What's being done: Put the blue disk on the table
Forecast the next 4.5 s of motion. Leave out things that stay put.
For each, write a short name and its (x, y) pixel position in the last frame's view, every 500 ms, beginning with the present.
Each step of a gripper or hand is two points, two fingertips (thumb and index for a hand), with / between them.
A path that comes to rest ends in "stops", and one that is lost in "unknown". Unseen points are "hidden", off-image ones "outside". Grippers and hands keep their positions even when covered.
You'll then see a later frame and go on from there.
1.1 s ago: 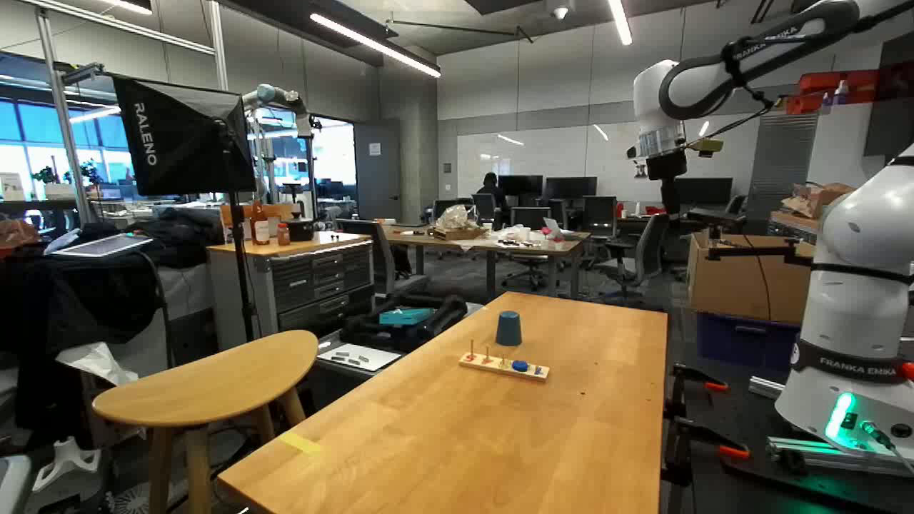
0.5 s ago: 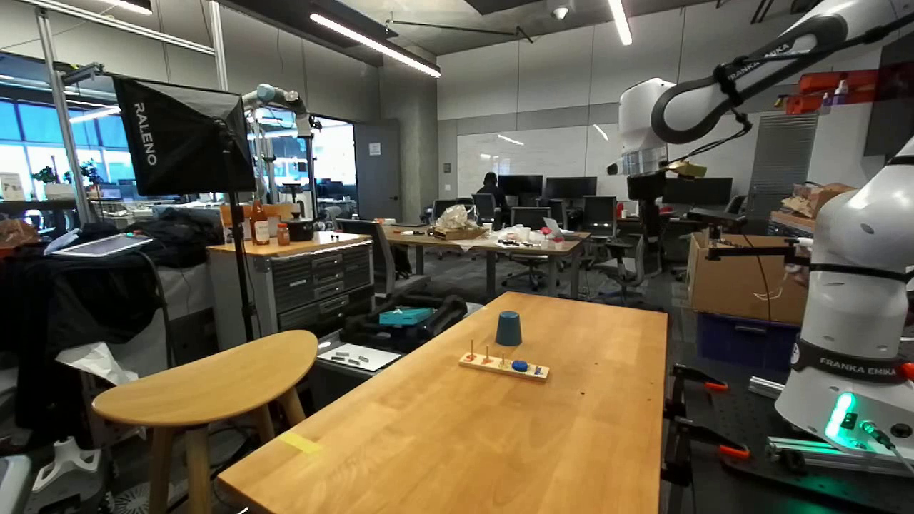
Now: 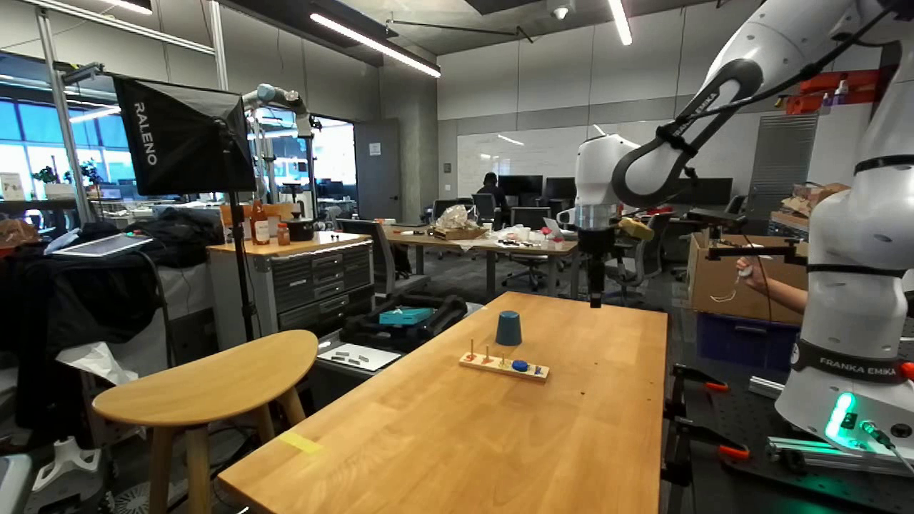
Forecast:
blue disk: (520, 366) (520, 366) (520, 366) (520, 366) (520, 366) (517, 362) (518, 355) (529, 349) (535, 350) (536, 356)
human hand: (747, 260)/(738, 271) (731, 261)/(720, 274) (729, 263)/(718, 276) (728, 265)/(717, 278) (729, 264)/(718, 275) (741, 260)/(730, 269) (754, 261)/(743, 271) (749, 276)/(737, 287) outside outside
gripper: (594, 292)/(597, 305) (549, 319)/(547, 334) (531, 339)/(527, 355) (526, 349)/(522, 366) (524, 357)/(520, 371) (519, 361)/(517, 369) (510, 339)/(507, 346) (526, 330)/(523, 337) (540, 350)/(536, 358) (523, 304)/(516, 317)

